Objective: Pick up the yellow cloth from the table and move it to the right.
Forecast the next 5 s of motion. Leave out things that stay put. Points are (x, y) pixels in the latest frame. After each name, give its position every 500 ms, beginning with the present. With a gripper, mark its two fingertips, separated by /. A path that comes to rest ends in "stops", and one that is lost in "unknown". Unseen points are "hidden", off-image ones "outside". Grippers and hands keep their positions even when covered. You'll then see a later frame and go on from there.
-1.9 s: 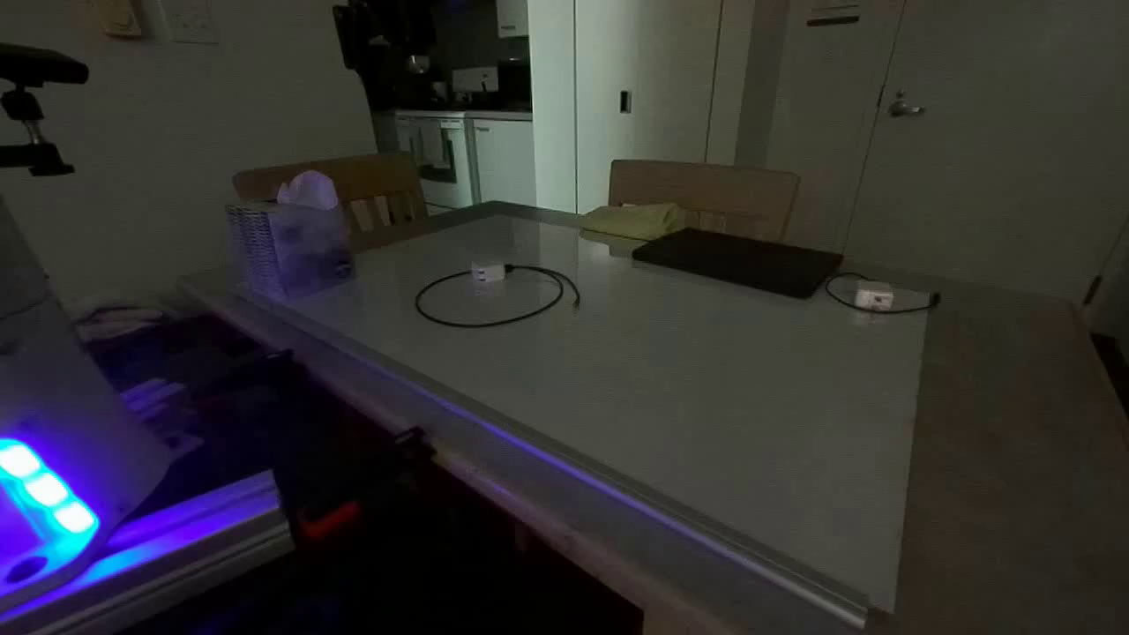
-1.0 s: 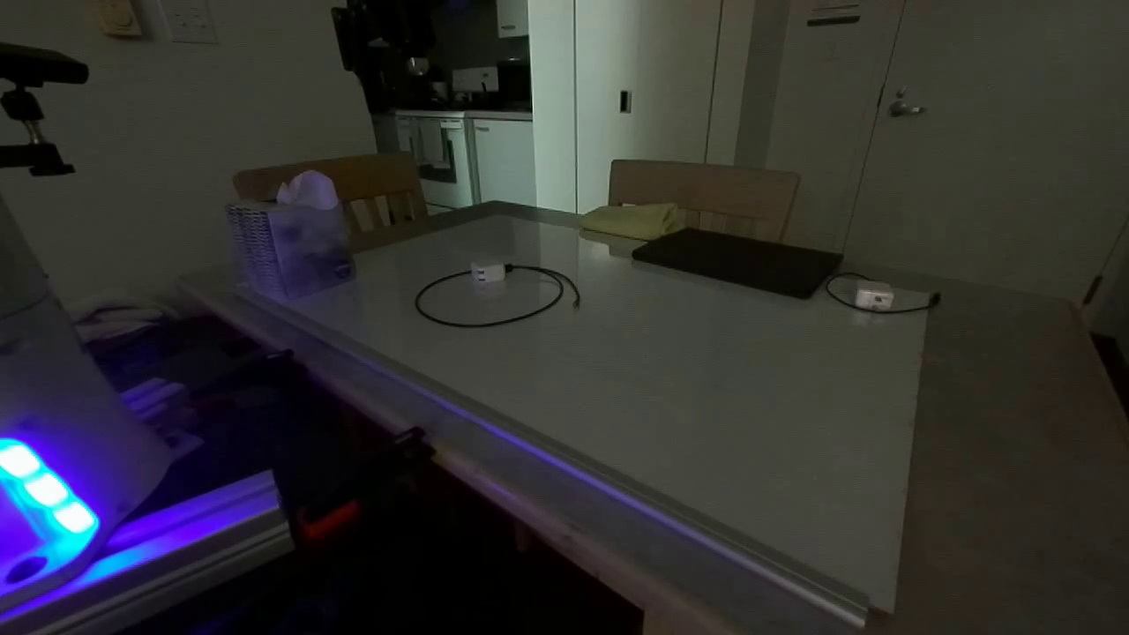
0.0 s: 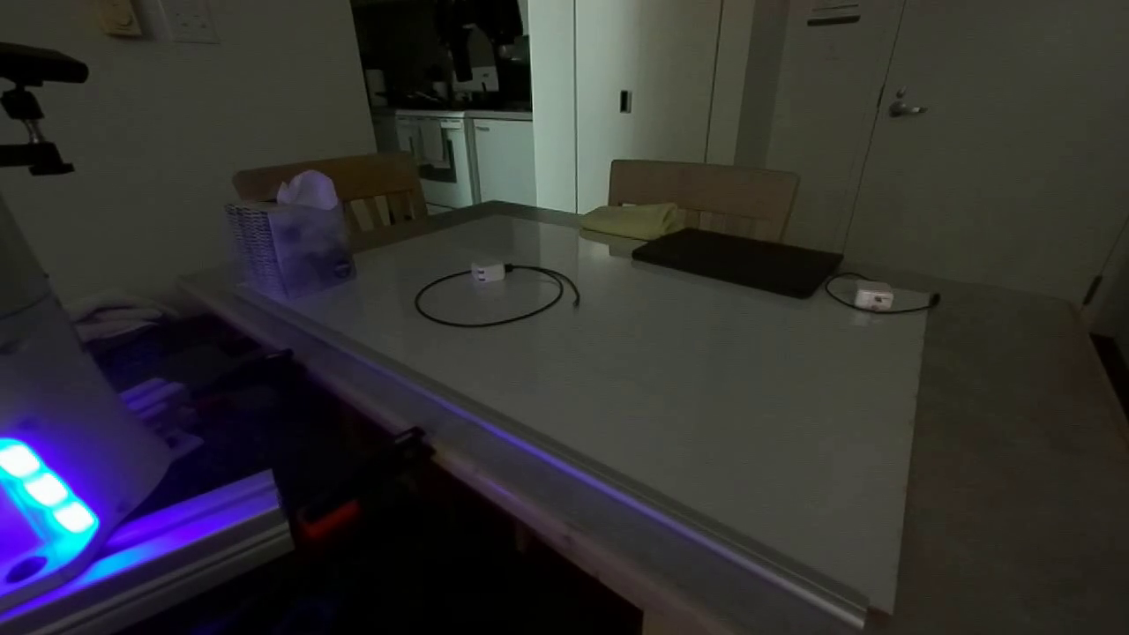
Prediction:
gripper: (509, 80)/(470, 81) (519, 90)/(480, 90) (521, 103)/(488, 94) (535, 132)/(511, 111) (539, 128)/(519, 101) (551, 126)/(535, 97) (578, 125)/(572, 99) (572, 129)/(568, 104) (571, 141)/(575, 116) (580, 160)/(586, 138) (588, 173)/(595, 151)

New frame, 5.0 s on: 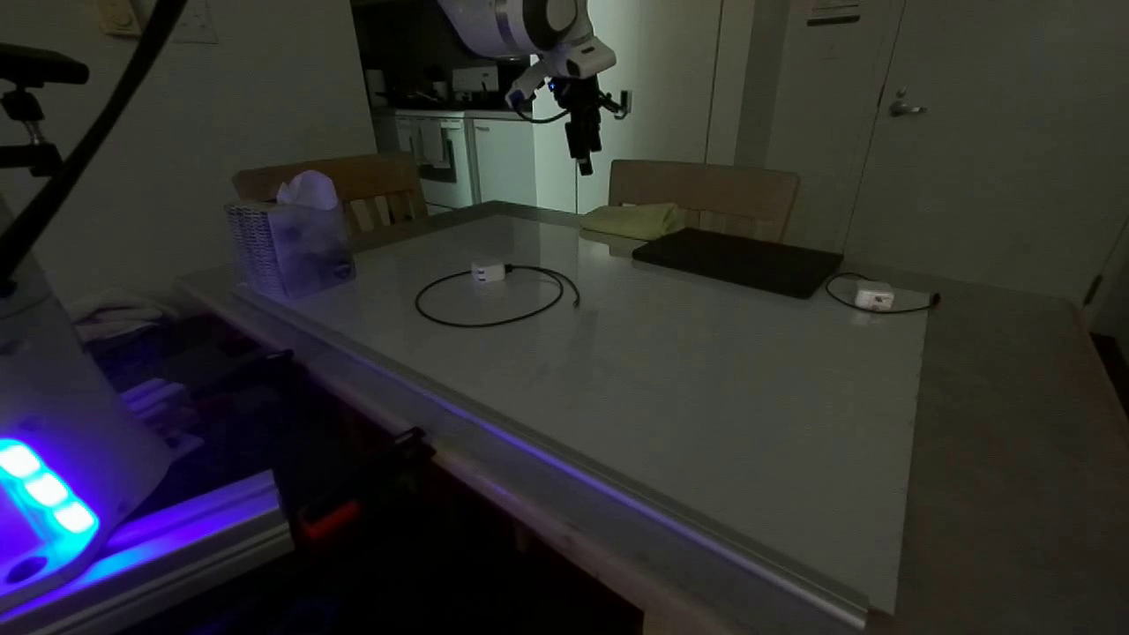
gripper: (588, 173)/(595, 151) (597, 181)/(604, 155) (599, 188)/(606, 159) (600, 193)/(608, 164) (611, 197)/(619, 168) (610, 221)/(622, 192) (611, 230)/(625, 201) stops

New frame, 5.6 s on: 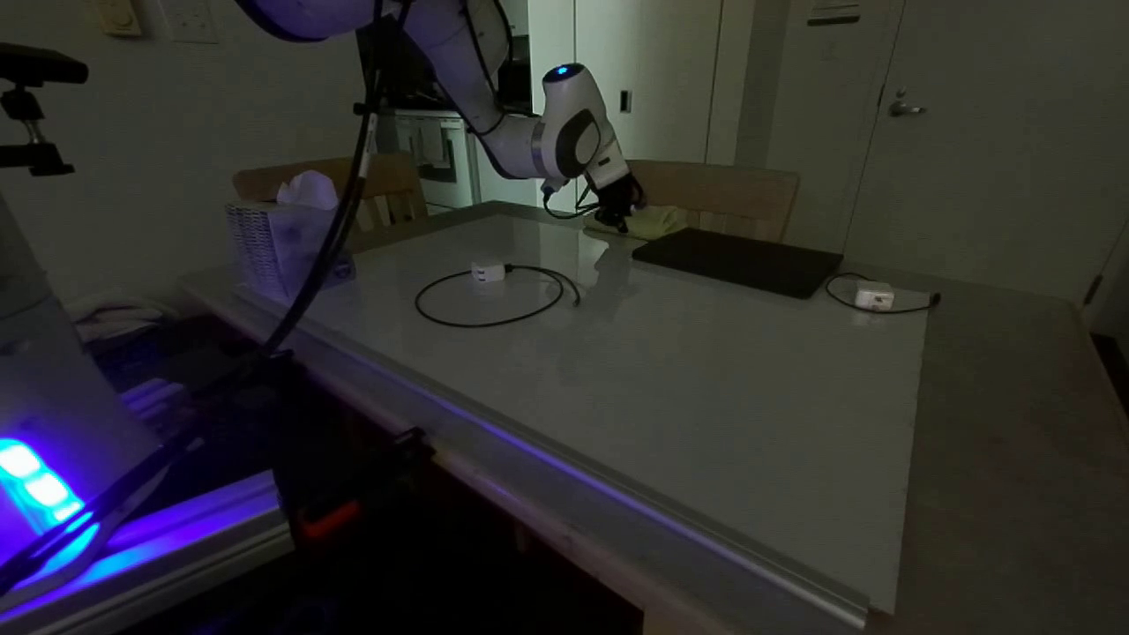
yellow cloth: (637, 222) (635, 221) (617, 219) (586, 212) (561, 212) (579, 201) (597, 190) (656, 181) (692, 175) (721, 170) (741, 168)
gripper: (623, 229)/(627, 220) (622, 224)/(623, 221) (604, 219)/(606, 216) (573, 210)/(575, 208) (553, 212)/(554, 209) (592, 183)/(593, 180) (594, 182)/(595, 178) (648, 171)/(650, 168) (679, 162)/(681, 159) (706, 155)/(710, 151) (723, 158)/(728, 154)

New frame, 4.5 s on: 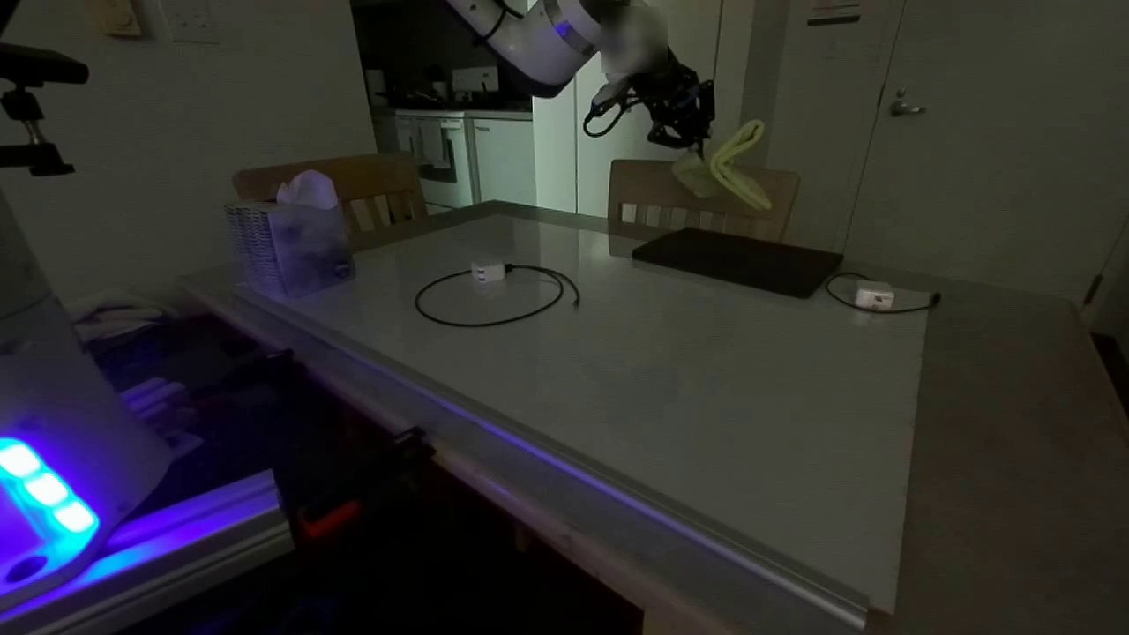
yellow cloth: (723, 169) (741, 167) (756, 164) (786, 220) (751, 246) (726, 265) (732, 284) (738, 303) (763, 315) (782, 312) (781, 309)
gripper: (708, 155)/(711, 151) (724, 156)/(730, 152) (751, 151)/(758, 147) (778, 202)/(785, 198) (735, 227)/(742, 225) (721, 224)/(728, 223) (712, 239)/(719, 238) (732, 268)/(740, 268) (761, 293)/(770, 293) (816, 269)/(826, 269) (793, 272)/(802, 272)

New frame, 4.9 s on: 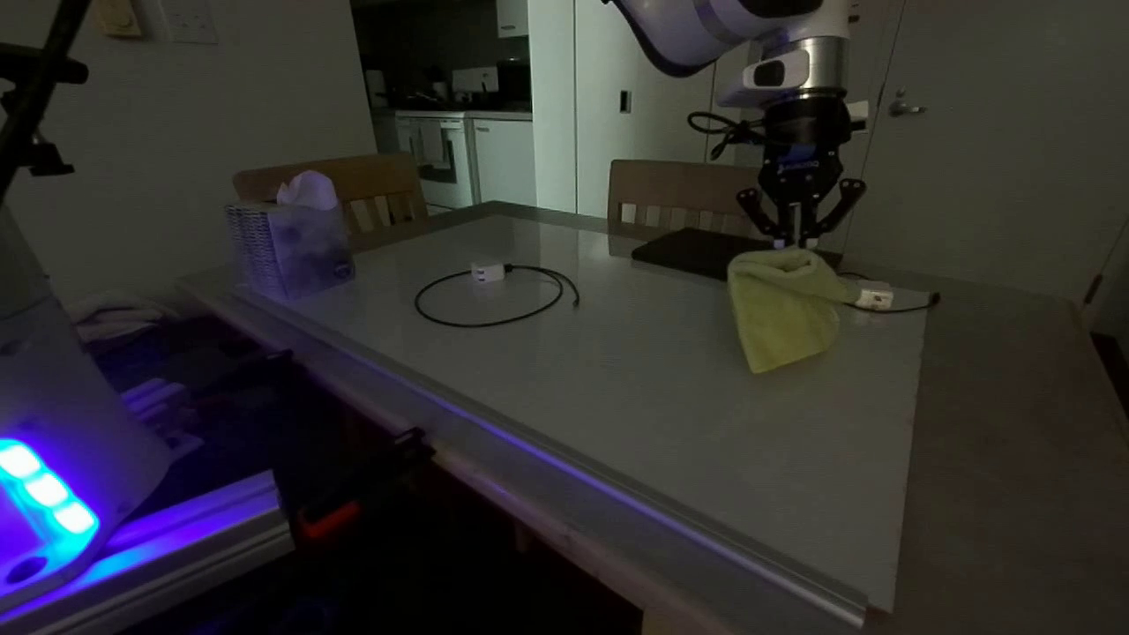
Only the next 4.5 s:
yellow cloth: (787, 307) (746, 321) (697, 323) (792, 343) (863, 360) (861, 353) stops
gripper: (794, 272)/(803, 272) (740, 291)/(748, 292) (699, 297)/(706, 301) (788, 309)/(797, 311) (857, 328)/(867, 329) (827, 336)/(836, 337) (835, 330)/(844, 330) (816, 317)/(853, 316) (784, 271)/(863, 271) unknown

